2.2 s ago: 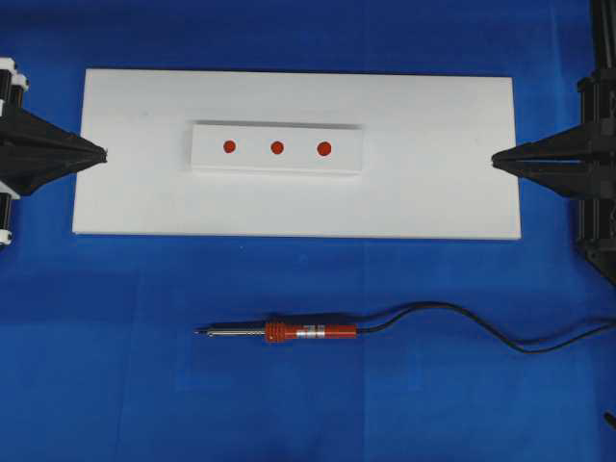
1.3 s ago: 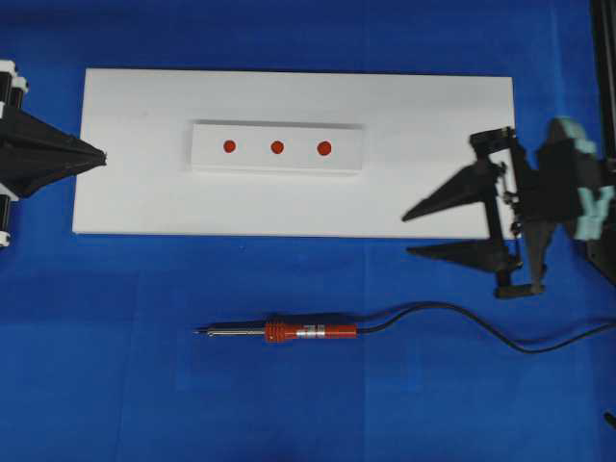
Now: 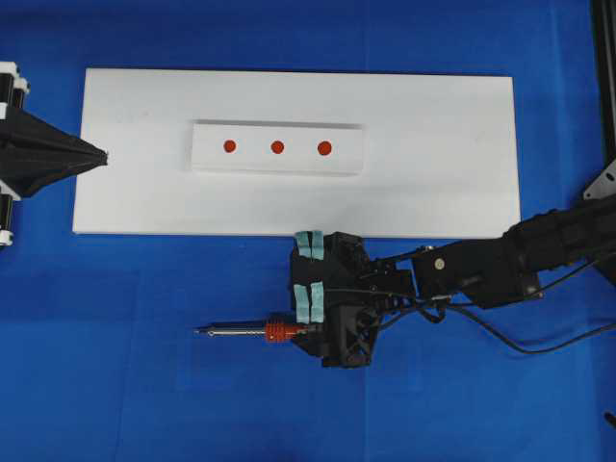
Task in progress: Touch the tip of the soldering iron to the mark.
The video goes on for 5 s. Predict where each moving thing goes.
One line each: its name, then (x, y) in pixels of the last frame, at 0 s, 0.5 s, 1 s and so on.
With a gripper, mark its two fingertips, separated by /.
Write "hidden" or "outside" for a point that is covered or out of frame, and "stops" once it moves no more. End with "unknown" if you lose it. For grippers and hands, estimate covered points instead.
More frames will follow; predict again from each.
red-handled soldering iron: (279, 332) (280, 317) (285, 314) (304, 289) (311, 228) (317, 167) (325, 127) (336, 123) (345, 119) (342, 121) (325, 130)
robot's right gripper: (291, 348)/(296, 290) (291, 331)/(291, 321) (294, 332)/(294, 324) (318, 306)/(318, 297) (329, 299)/(329, 290) (325, 215)/(326, 206) (333, 112)/(335, 103) (332, 112)/(333, 103) (360, 123)/(361, 114) (360, 123)/(361, 114) (345, 133)/(346, 125)

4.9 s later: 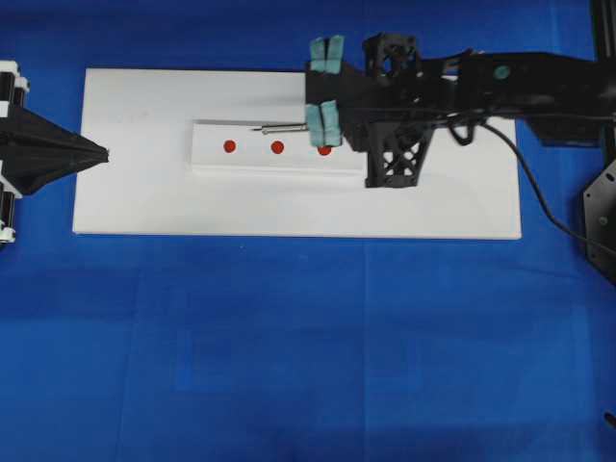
red-handled soldering iron: (329, 128) (305, 141) (298, 145) (297, 145) (297, 147) (295, 145) (296, 139) (309, 129) (333, 121) (353, 115) (351, 126)
robot's right gripper: (349, 130)/(350, 122) (325, 142)/(326, 134) (323, 144)/(324, 136) (323, 146)/(324, 138) (322, 146)/(323, 138) (319, 146)/(320, 138) (320, 146)/(321, 138) (325, 118)/(326, 109) (331, 103)/(332, 94) (379, 119)/(381, 110) (395, 123)/(396, 114)

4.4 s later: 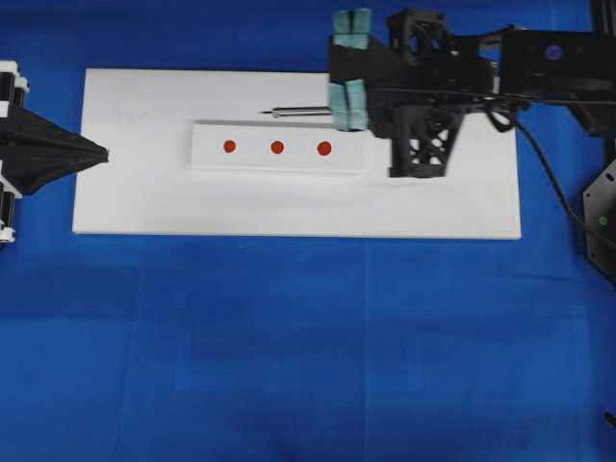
red-handled soldering iron: (353, 114) (352, 124) (350, 134) (347, 141) (342, 145) (342, 146) (342, 146) (345, 139) (352, 122) (360, 105) (371, 96)
robot's right gripper: (368, 115)/(369, 106) (396, 122)/(398, 113) (378, 136)/(379, 127) (368, 146)/(369, 138) (369, 148)/(370, 140) (369, 147)/(370, 140) (369, 147)/(370, 140) (369, 148)/(370, 140) (369, 148)/(370, 140) (372, 123)/(373, 114) (379, 98)/(380, 89)

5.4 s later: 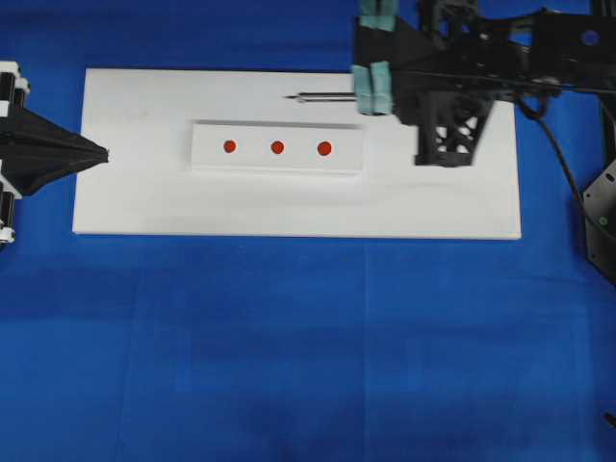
red-handled soldering iron: (384, 98) (424, 104) (443, 110) (424, 124) (398, 141) (387, 149) (387, 149) (387, 149) (390, 145) (405, 125) (419, 105)
robot's right gripper: (398, 102)/(399, 93) (463, 112)/(465, 102) (463, 115)/(465, 106) (445, 129)/(446, 120) (420, 145)/(421, 136) (416, 152)/(418, 144) (416, 152)/(417, 144) (416, 152)/(417, 144) (415, 152)/(416, 144) (417, 141)/(418, 133) (440, 103)/(443, 94)

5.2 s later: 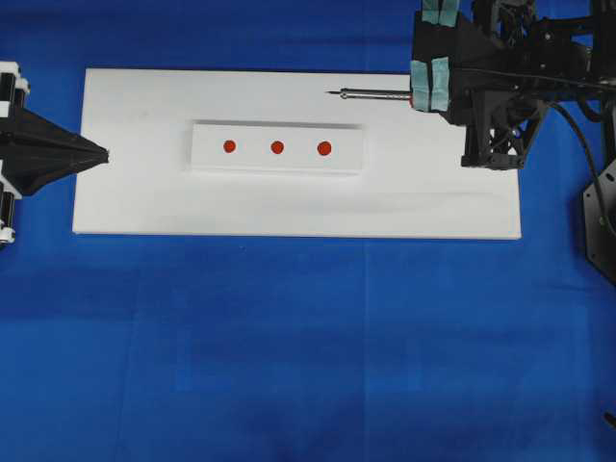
red-handled soldering iron: (425, 97) (426, 108) (434, 232) (399, 264) (365, 296) (301, 302) (264, 305) (265, 316) (269, 329) stops
robot's right gripper: (443, 103)/(445, 94) (443, 116)/(445, 106) (451, 233)/(453, 224) (459, 320)/(461, 310) (406, 311)/(408, 301) (310, 306)/(311, 296) (279, 307)/(280, 297) (278, 323)/(279, 315) (281, 338)/(283, 330) (279, 341)/(281, 333) (278, 353)/(284, 317)

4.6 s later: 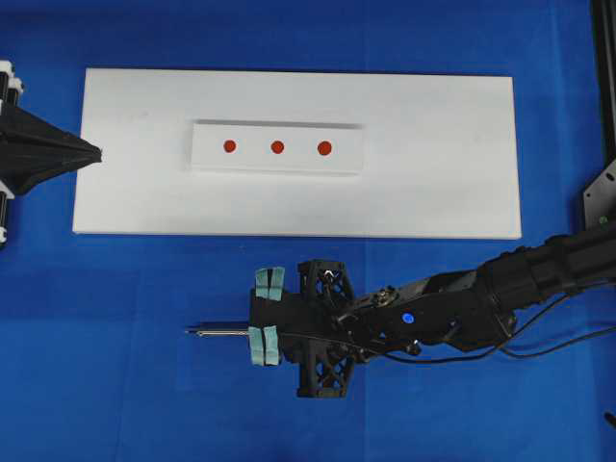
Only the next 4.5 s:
robot's right gripper: (280, 339)/(281, 331) (277, 361)/(286, 308) (290, 348)/(302, 282) (293, 290)/(308, 224) (299, 194)/(320, 130) (421, 163)/(443, 91) (516, 155)/(535, 85) (526, 167)/(542, 100) stops

